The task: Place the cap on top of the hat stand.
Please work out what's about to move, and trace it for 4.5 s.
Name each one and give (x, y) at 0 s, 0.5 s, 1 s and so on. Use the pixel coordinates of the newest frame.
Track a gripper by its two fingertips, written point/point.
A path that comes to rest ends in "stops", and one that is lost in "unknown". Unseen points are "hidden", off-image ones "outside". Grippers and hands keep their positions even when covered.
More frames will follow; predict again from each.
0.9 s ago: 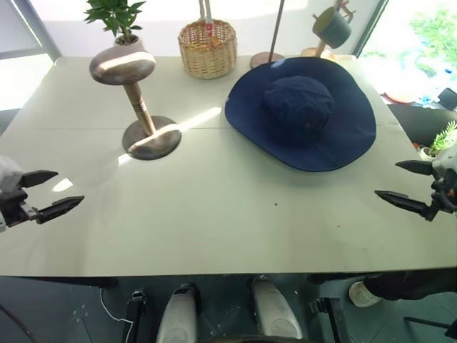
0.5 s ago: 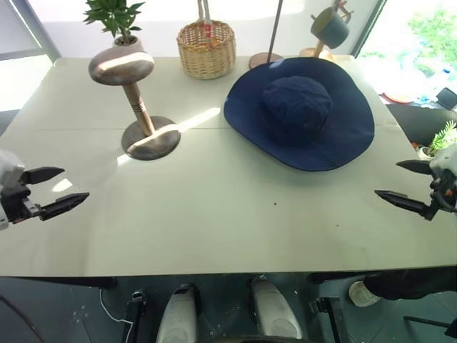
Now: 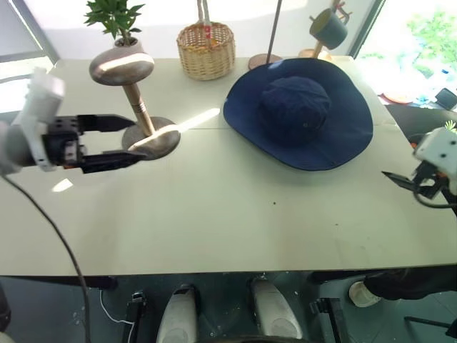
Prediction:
navy blue wide-brim hat: (298, 113) (298, 113) (297, 114) (290, 114) (257, 66) (188, 36) (94, 58) (100, 92) (113, 97) (118, 95)
left gripper: (136, 123)/(148, 155) (177, 133)/(178, 167) (196, 135)/(193, 171) (191, 128)/(191, 164) (146, 102)/(157, 136) (70, 88)/(94, 116) outside outside outside (14, 154)/(0, 193)
right gripper: (407, 148)/(381, 171) (352, 148)/(337, 173) (318, 142)/(308, 166) (309, 137)/(302, 154) (286, 81)/(283, 87) (213, 23)/(212, 26) (143, 47)/(143, 52) (158, 113)/(160, 117) (156, 114)/(163, 141) (232, 104)/(231, 145)

